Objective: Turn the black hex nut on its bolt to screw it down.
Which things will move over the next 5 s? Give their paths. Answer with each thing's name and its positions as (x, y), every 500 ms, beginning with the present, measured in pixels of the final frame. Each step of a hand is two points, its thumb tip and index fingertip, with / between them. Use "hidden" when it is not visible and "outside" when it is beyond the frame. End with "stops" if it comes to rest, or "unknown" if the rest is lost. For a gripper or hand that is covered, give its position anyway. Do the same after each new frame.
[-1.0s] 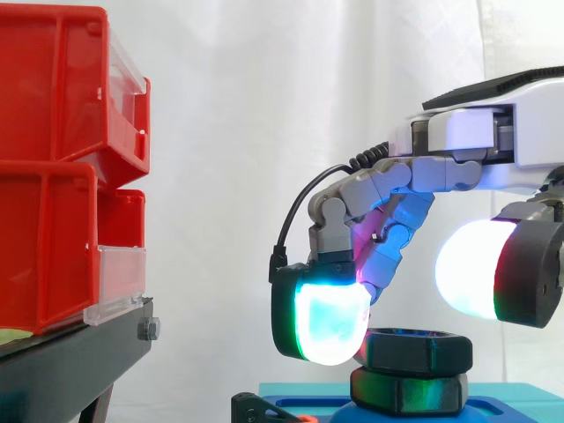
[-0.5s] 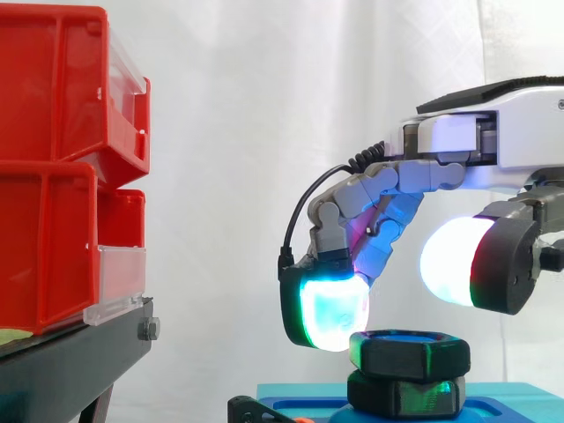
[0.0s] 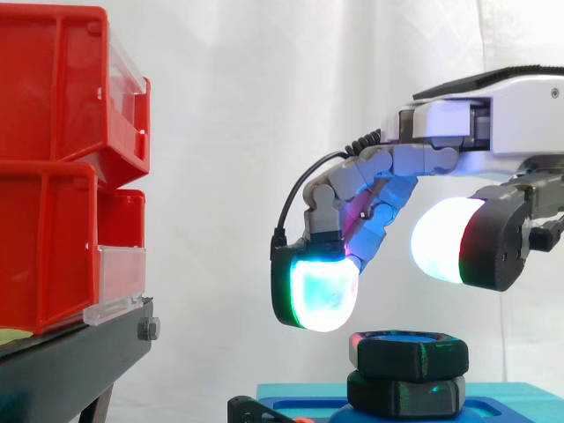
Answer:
robot hand with glowing fingertips: (420, 259)/(334, 322) (456, 330)/(329, 348) (475, 386)/(327, 368) (444, 387)/(337, 365) (441, 393)/(333, 364) (447, 410)/(330, 373) (442, 401)/(329, 371) (446, 384)/(334, 361) (471, 308)/(359, 319) (505, 238)/(400, 276) (562, 199)/(492, 236)

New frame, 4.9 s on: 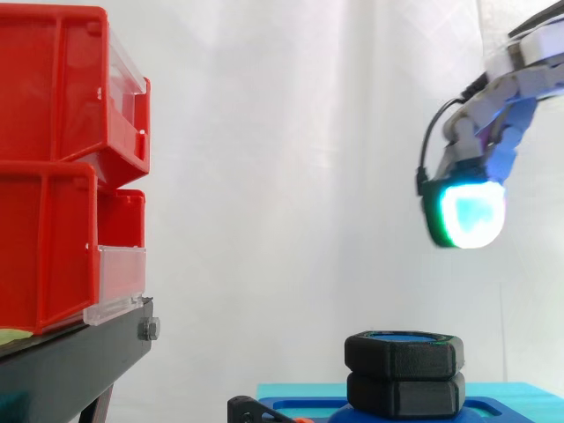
robot hand with glowing fingertips: (562, 198)/(483, 239) (562, 201)/(528, 223) (562, 189)/(562, 179) (562, 133)/(562, 55) (562, 136)/(562, 55) (562, 133)/(560, 54) (562, 132)/(556, 53) stops

